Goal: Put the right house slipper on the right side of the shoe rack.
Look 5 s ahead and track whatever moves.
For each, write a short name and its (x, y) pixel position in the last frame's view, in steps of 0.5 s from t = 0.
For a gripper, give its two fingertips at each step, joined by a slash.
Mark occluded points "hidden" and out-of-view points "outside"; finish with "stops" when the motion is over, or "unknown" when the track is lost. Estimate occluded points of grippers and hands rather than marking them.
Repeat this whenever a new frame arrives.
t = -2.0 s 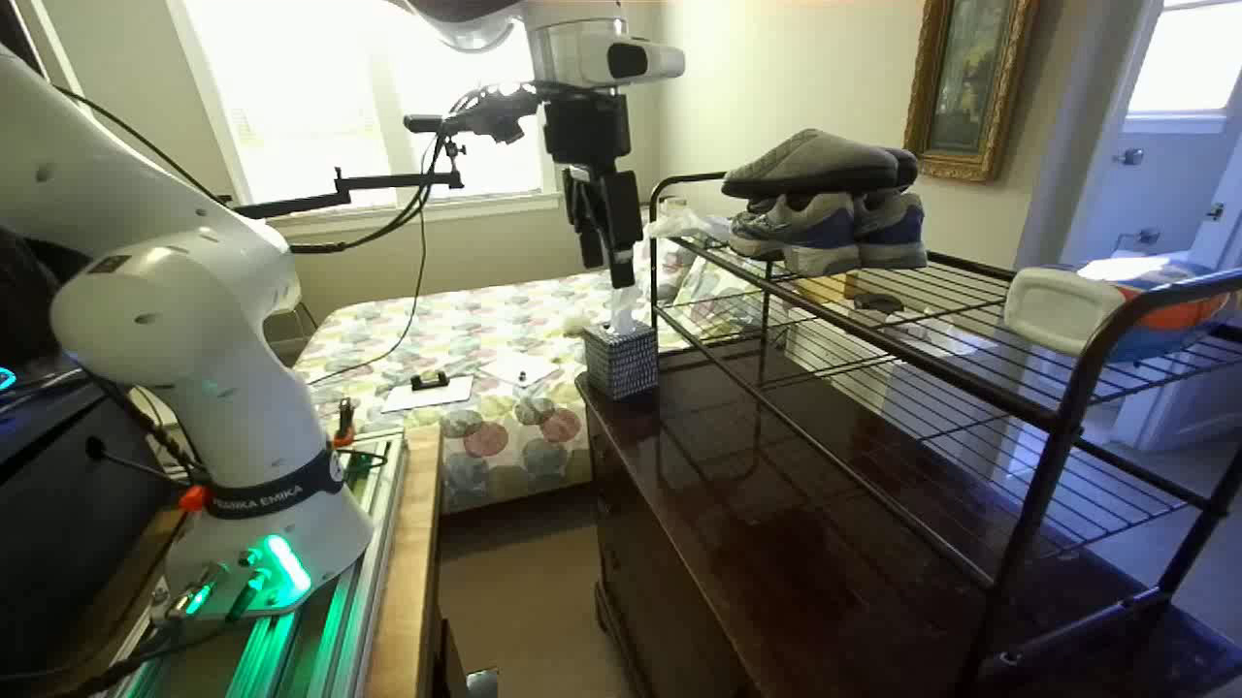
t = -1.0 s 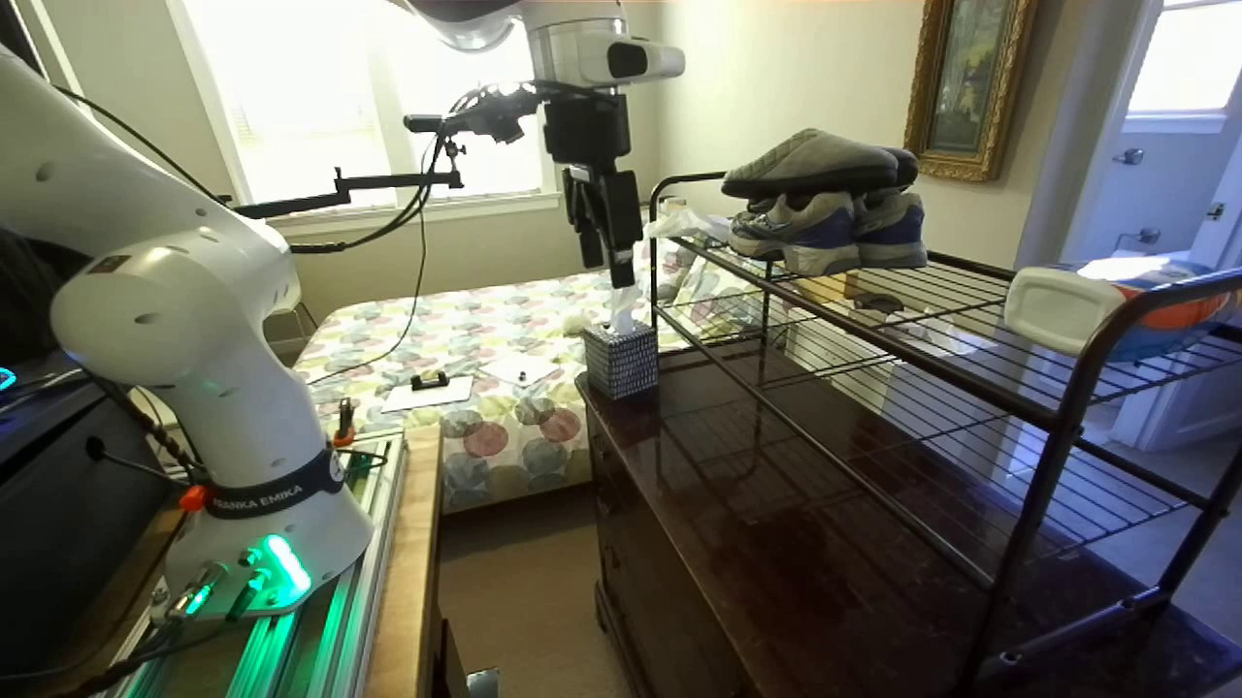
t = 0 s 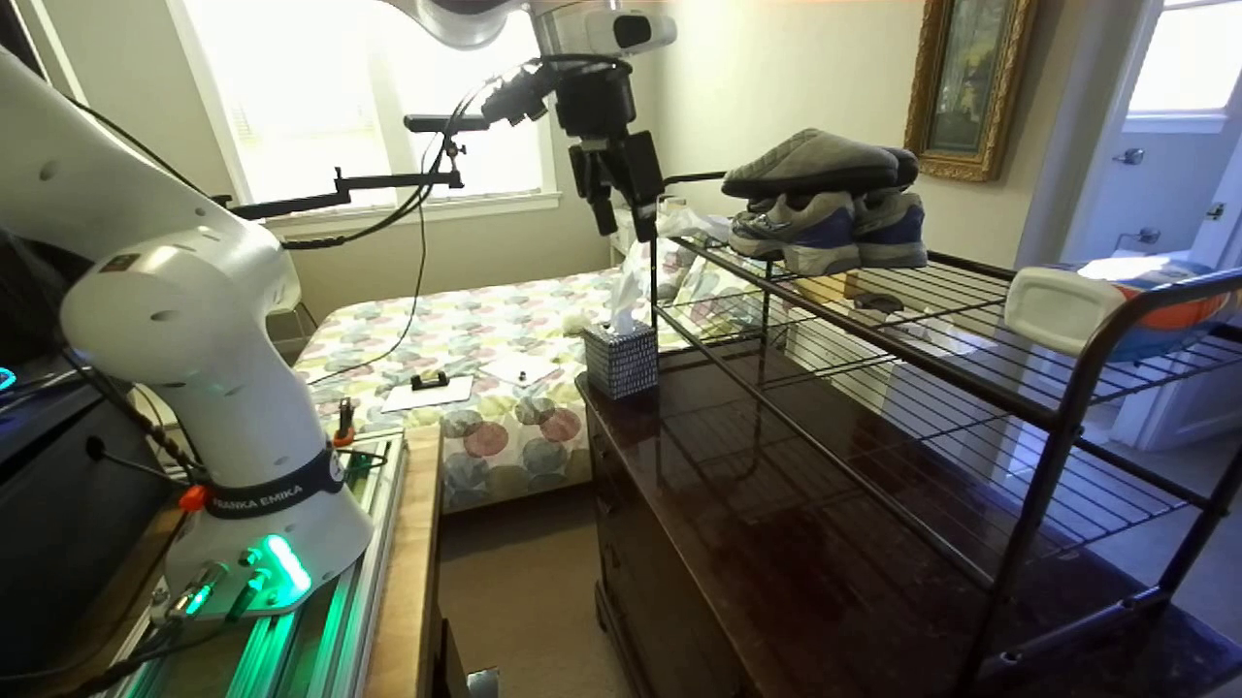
gripper: (650, 239)/(613, 234) (683, 179)/(641, 186) (726, 127)/(685, 141) (755, 62)/(717, 88) (765, 19)/(734, 70) (759, 53)/(729, 102) (754, 98)/(725, 143) (784, 75)/(759, 125) (809, 81)/(786, 134) (819, 91)/(797, 146) (834, 96)/(809, 148)

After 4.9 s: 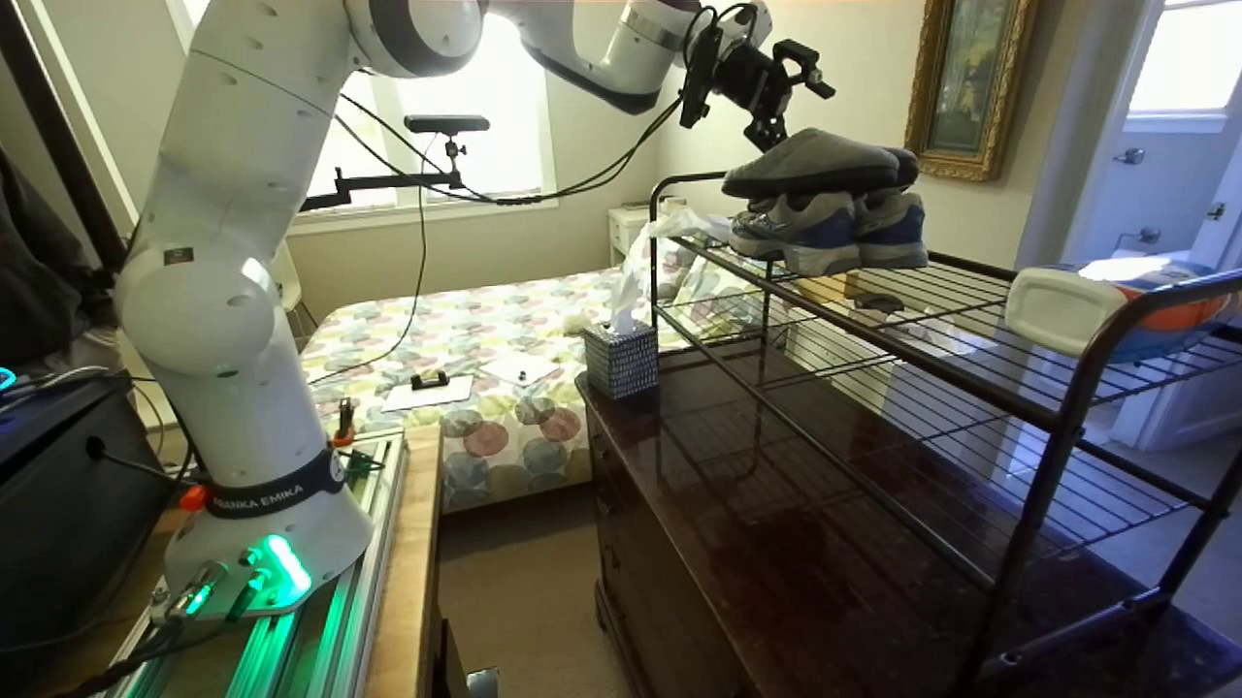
gray house slipper: (811, 165) (811, 165) (808, 165) (803, 124) (788, 95) (792, 93) (832, 81) (907, 71) (938, 91) (982, 121) (1026, 176)
gripper: (830, 94)/(805, 149) (845, 120)/(826, 155) (838, 144)/(835, 149) (839, 107)/(837, 110) (832, 78)/(829, 81) (814, 91)/(811, 93) (877, 50)/(873, 53) (983, 49)/(978, 53) (988, 63)/(984, 67) (1044, 101)/(1039, 105) (1086, 162)/(1080, 166)

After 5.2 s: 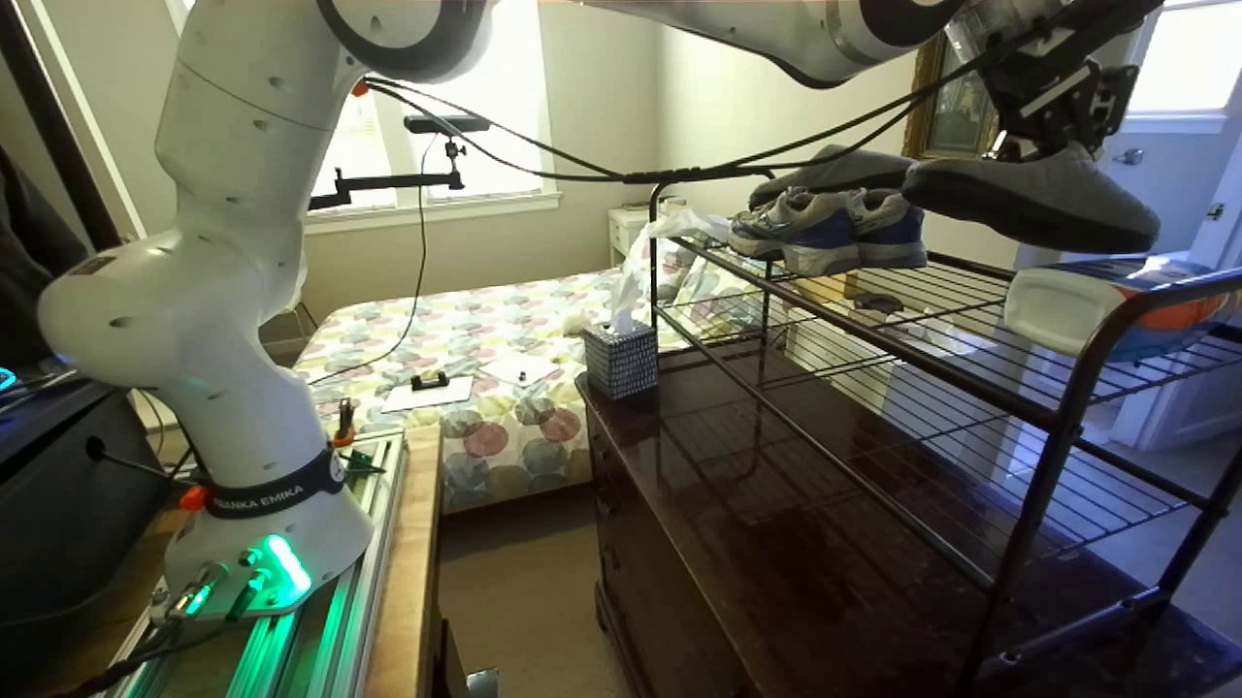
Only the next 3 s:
gray house slipper: (1034, 200) (1025, 212) (996, 204) (974, 208) (976, 231) (997, 251) (994, 264)
gripper: (1094, 186)/(1089, 189) (1083, 203)/(1077, 207) (1058, 189)/(1052, 192) (1031, 196)/(1025, 199) (1026, 225)/(1015, 230) (1099, 201)/(1034, 231) (1162, 119)/(1052, 179)

